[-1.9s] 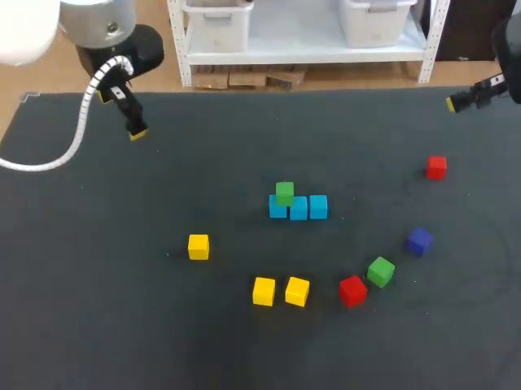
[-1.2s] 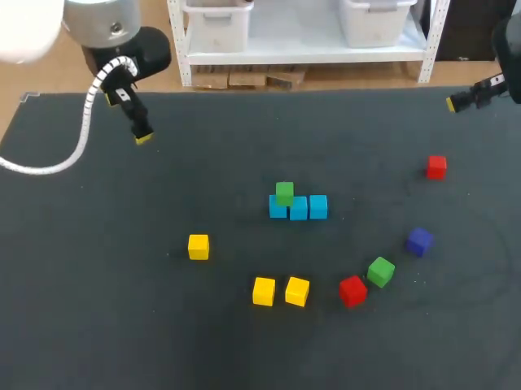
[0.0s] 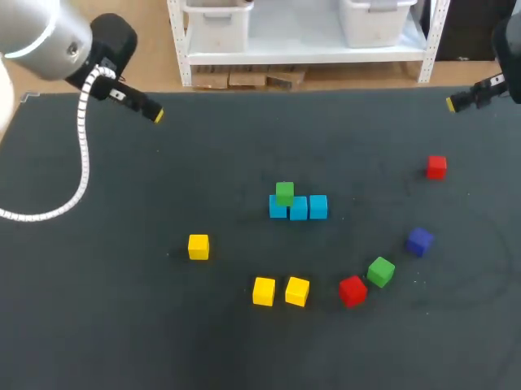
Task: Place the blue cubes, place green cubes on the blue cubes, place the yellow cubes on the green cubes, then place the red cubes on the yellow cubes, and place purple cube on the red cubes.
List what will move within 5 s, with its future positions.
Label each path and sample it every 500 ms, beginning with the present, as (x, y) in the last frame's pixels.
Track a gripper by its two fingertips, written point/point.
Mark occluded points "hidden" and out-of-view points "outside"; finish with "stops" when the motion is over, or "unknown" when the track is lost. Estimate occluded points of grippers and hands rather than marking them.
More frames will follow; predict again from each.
robot's left gripper: (117, 96)/(155, 117) (115, 78)/(154, 98) stops
robot's right gripper: (454, 105)/(495, 88) (454, 105)/(495, 88) (454, 105)/(495, 88) (453, 105)/(494, 87) (422, 124)/(455, 91) (409, 154)/(427, 110) (394, 217)/(393, 172) (392, 248)/(386, 204) (387, 255)/(383, 214) (389, 254)/(380, 213) (393, 271)/(369, 234)

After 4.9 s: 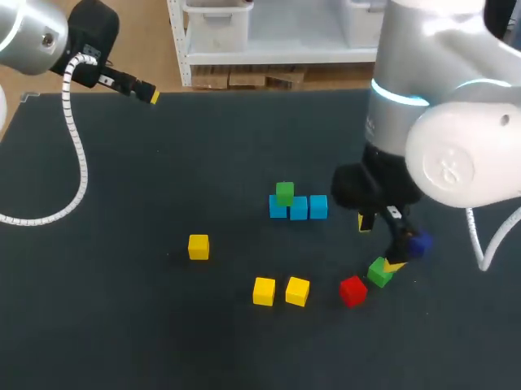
green cube: (381, 272) (381, 272) (381, 272) (380, 270) (378, 267) (373, 252) (353, 232) (336, 207) (316, 195) stops
robot's right gripper: (388, 268)/(366, 230) (405, 276)/(375, 239) (398, 286)/(366, 248) (393, 282)/(366, 249) (382, 273)/(372, 260) (381, 263)/(374, 249) (357, 240)/(353, 227) (339, 214)/(336, 202) (319, 201)/(318, 190) (313, 202)/(313, 190) (314, 202)/(314, 191)

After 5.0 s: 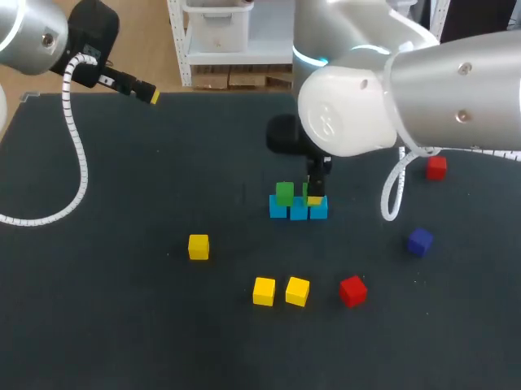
robot's right gripper: (314, 202)/(314, 191) (316, 203)/(316, 191) (316, 201)/(315, 189) (314, 200)/(313, 189) (312, 201)/(311, 189) (314, 201)/(313, 189) (315, 201)/(314, 189) (315, 211)/(312, 179) (315, 205)/(313, 185) stops

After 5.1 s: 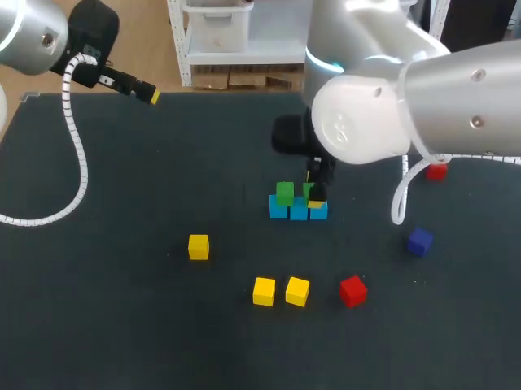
yellow cube: (297, 292) (297, 292) (297, 292) (297, 292) (297, 292) (297, 292) (297, 290) (299, 279) (306, 267) (307, 245) (304, 216)
robot's right gripper: (314, 206)/(313, 186) (328, 210)/(327, 175) (334, 227)/(330, 188) (336, 253)/(329, 209) (318, 285)/(316, 240) (308, 295)/(311, 251) (296, 304)/(299, 262) (295, 289)/(297, 272) (300, 286)/(298, 271) (313, 247)/(311, 231) (301, 217)/(299, 203)

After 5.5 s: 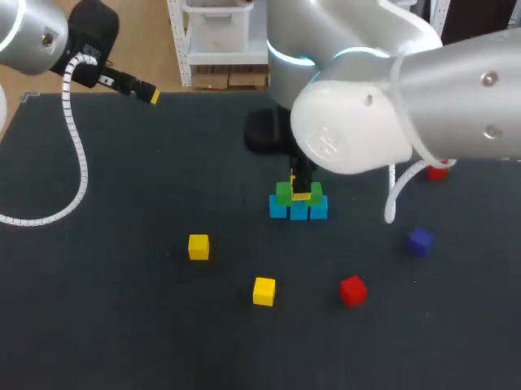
robot's right gripper: (300, 196)/(298, 183) (300, 189)/(298, 177) (297, 188)/(295, 176) (296, 189)/(295, 177) (297, 188)/(295, 177) (299, 188)/(297, 176) (299, 197)/(296, 165) (312, 185)/(310, 149) (324, 201)/(320, 159) (361, 199)/(365, 155) (385, 199)/(396, 155)

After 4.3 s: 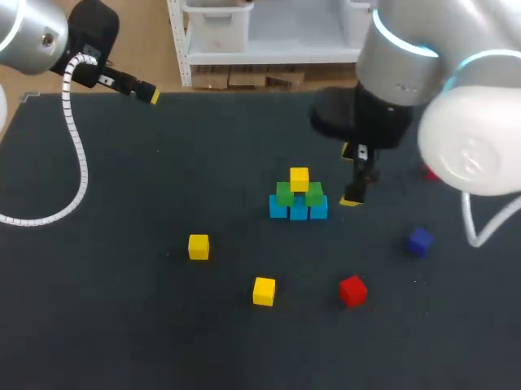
robot's left gripper: (114, 81)/(152, 98) (114, 81)/(152, 98) (114, 81)/(152, 98) (114, 81)/(152, 98) (114, 81)/(152, 98) (114, 81)/(152, 98) (114, 81)/(152, 98) (114, 81)/(152, 98) (118, 81)/(155, 103) (152, 117)/(176, 154) (162, 162)/(170, 205)
robot's right gripper: (347, 202)/(348, 159) (379, 198)/(387, 154) (389, 202)/(402, 158) (393, 205)/(406, 162) (389, 206)/(403, 163) (385, 170)/(408, 132) (386, 157)/(410, 118) stops

